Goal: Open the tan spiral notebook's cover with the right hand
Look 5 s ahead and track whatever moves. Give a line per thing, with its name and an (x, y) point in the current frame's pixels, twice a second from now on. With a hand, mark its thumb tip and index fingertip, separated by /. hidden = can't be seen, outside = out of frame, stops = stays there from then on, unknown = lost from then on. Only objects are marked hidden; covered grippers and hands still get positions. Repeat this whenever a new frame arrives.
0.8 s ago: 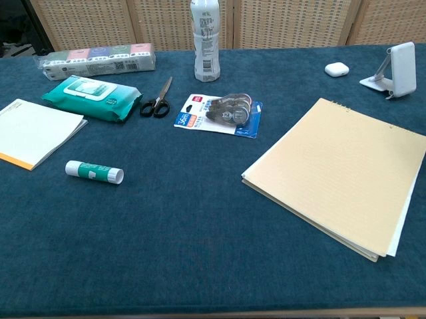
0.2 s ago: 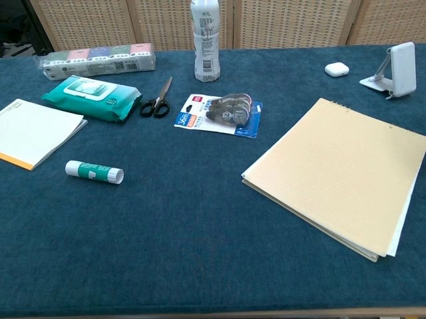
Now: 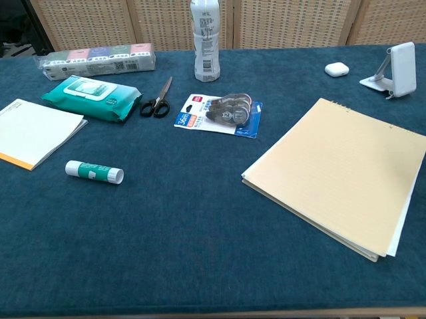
tan spiral notebook: (343, 170) (343, 170) (343, 170) (343, 170) (343, 170) (345, 168) (341, 163) (339, 160) stops
right robot hand: outside (352, 248)/(311, 185) (349, 253)/(308, 195) (353, 257)/(311, 204) (369, 260)/(327, 208) (382, 258)/(341, 207) (375, 240)/(341, 198) (367, 224)/(339, 188) (363, 214)/(336, 178) (360, 208)/(341, 177) (356, 197)/(350, 180)

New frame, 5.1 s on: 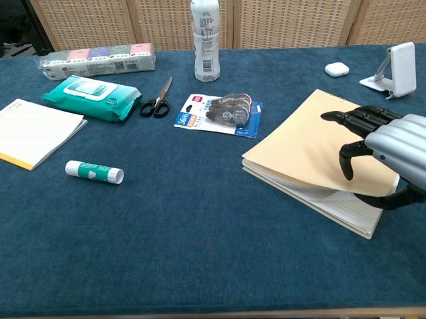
tan spiral notebook: (337, 158) (336, 158) (335, 160) (332, 174) (329, 199) (323, 223) (320, 222) (318, 197) (317, 156) (319, 130) (324, 115)
right robot hand: (355, 194)/(350, 179) (353, 194)/(357, 183) (352, 199)/(357, 189) (351, 217)/(355, 205) (354, 240)/(356, 227) (361, 267)/(363, 254) (352, 241)/(355, 228) (343, 185)/(346, 170) (344, 131)/(347, 113) (348, 87)/(356, 70) (366, 38)/(376, 27)

